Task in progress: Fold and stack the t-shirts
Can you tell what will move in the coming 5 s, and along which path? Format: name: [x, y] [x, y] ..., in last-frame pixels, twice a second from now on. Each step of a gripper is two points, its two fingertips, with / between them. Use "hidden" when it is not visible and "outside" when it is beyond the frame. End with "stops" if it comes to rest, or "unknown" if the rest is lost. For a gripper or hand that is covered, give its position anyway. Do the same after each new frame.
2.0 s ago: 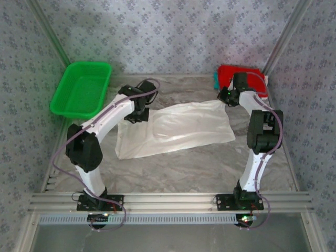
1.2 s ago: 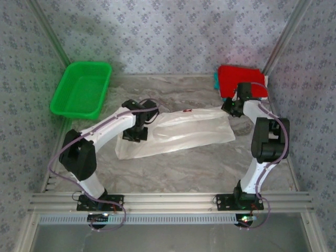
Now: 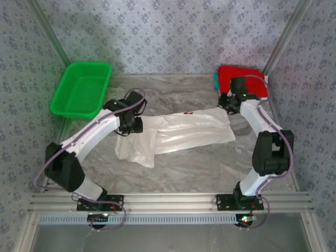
robot's left gripper: [130, 130]/[138, 130] [137, 130]/[141, 129] [141, 120]/[145, 120] [136, 105]/[143, 105] [138, 117]/[145, 115] [156, 90]/[162, 89] [151, 88]/[159, 86] [133, 108]/[141, 105] [130, 108]/[138, 104] [128, 115]/[136, 111] [127, 115]/[135, 111]
robot's right gripper: [221, 104]/[223, 105] [217, 117]/[218, 118] [220, 129]/[221, 130] [214, 128]/[214, 128] [204, 126]/[204, 126] [191, 153]/[192, 153] [186, 113]/[187, 114] [175, 100]/[181, 100] [165, 112]/[172, 109] [168, 111]/[170, 110] [172, 107]/[172, 107]

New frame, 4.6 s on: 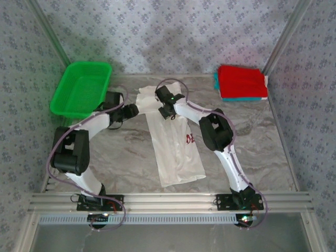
white t-shirt with red print: [172, 134] [173, 134] [173, 133] [174, 133] [174, 133] [174, 133] [174, 133] [174, 133] [173, 130] [170, 125] [166, 121]
robot's left gripper: [128, 115]/[136, 111] [126, 115]/[135, 111] [126, 115]/[135, 111] [127, 113]/[136, 109] [134, 105]/[144, 101] [142, 125]/[151, 121] [144, 130]/[152, 127] [149, 100]/[152, 99] [154, 98]/[156, 96] [162, 86]/[165, 84] [136, 76]/[144, 72]
robot's right gripper: [169, 110]/[169, 110] [172, 106]/[172, 106] [177, 101]/[177, 101] [176, 109]/[179, 108] [183, 103]/[190, 102] [188, 118]/[190, 118] [198, 122]/[198, 122] [191, 107]/[191, 107] [181, 102]/[182, 102] [188, 94]/[189, 95] [185, 88]/[187, 89]

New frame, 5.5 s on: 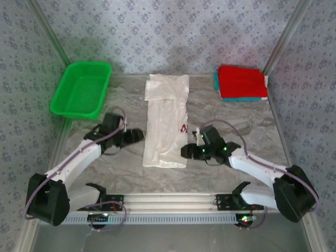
white t-shirt with red print: [166, 121] [166, 121] [166, 121] [166, 121] [166, 121] [166, 121] [167, 121] [167, 120] [167, 117] [167, 113] [167, 111]
robot's left gripper: [133, 140]/[143, 136] [140, 160]/[150, 157] [141, 163]/[151, 159] [146, 162]/[151, 161] [149, 161]/[149, 161] [149, 161]/[149, 161] [149, 161]/[149, 161] [151, 173]/[151, 173] [151, 147]/[151, 147] [147, 119]/[147, 119] [148, 105]/[153, 104]
robot's right gripper: [181, 152]/[189, 153] [183, 159]/[191, 161] [183, 159]/[190, 161] [183, 159]/[190, 161] [182, 162]/[189, 164] [180, 161]/[187, 165] [179, 159]/[181, 160] [185, 173]/[185, 173] [186, 147]/[186, 147] [186, 120]/[186, 120] [182, 104]/[187, 106]

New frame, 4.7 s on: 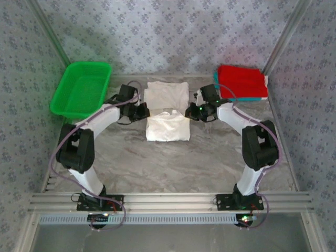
robot's left gripper: [149, 115]/[149, 115] [143, 98]/[150, 96] [151, 125]/[155, 125] [155, 104]/[159, 104] [147, 94]/[153, 94] [150, 128]/[154, 127] [150, 123]/[154, 122] [154, 134]/[158, 134] [143, 130]/[149, 127] [143, 140]/[149, 137] [144, 140]/[150, 137]
robot's right gripper: [186, 116]/[186, 116] [182, 97]/[188, 100] [180, 124]/[181, 124] [175, 108]/[177, 108] [178, 105]/[179, 105] [178, 132]/[179, 132] [178, 122]/[179, 123] [178, 133]/[179, 134] [175, 129]/[177, 129] [171, 131]/[172, 132] [171, 131]/[172, 132]

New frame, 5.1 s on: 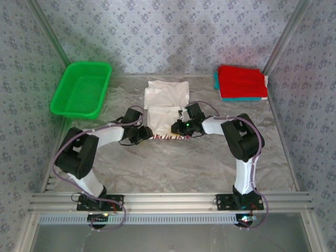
white t-shirt with red print: [167, 110] [167, 110] [167, 110] [167, 111] [167, 111] [167, 113] [164, 118] [165, 118] stops
robot's left gripper: [145, 140]/[152, 136] [150, 137]/[155, 135] [153, 135]/[153, 135] [152, 136]/[152, 136] [153, 136]/[153, 136] [153, 136]/[153, 136] [149, 151]/[149, 151] [151, 149]/[151, 149] [149, 111]/[149, 111] [143, 92]/[152, 89] [146, 104]/[154, 102]
robot's right gripper: [171, 131]/[172, 132] [171, 131]/[172, 132] [171, 131]/[174, 131] [186, 132]/[193, 136] [184, 137]/[190, 142] [185, 136]/[186, 136] [187, 152]/[188, 152] [192, 150]/[192, 150] [189, 108]/[189, 108] [184, 89]/[188, 90] [172, 102]/[172, 102]

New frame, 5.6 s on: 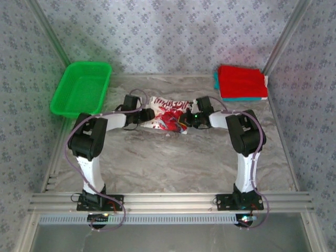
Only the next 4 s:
white t-shirt with red print: [167, 115] [167, 115] [167, 115] [167, 115] [165, 114] [165, 114] [165, 113] [169, 110] [178, 105]
robot's left gripper: [146, 117]/[153, 115] [152, 113]/[158, 112] [152, 123]/[157, 121] [155, 100]/[160, 98] [147, 104]/[153, 102] [146, 116]/[154, 114] [145, 120]/[152, 118] [145, 119]/[152, 118] [138, 111]/[149, 108]
robot's right gripper: [179, 121]/[179, 121] [169, 116]/[171, 116] [174, 123]/[176, 124] [179, 102]/[181, 103] [182, 106]/[186, 108] [183, 113]/[193, 118] [179, 112]/[188, 118] [176, 111]/[180, 113] [186, 105]/[186, 105]

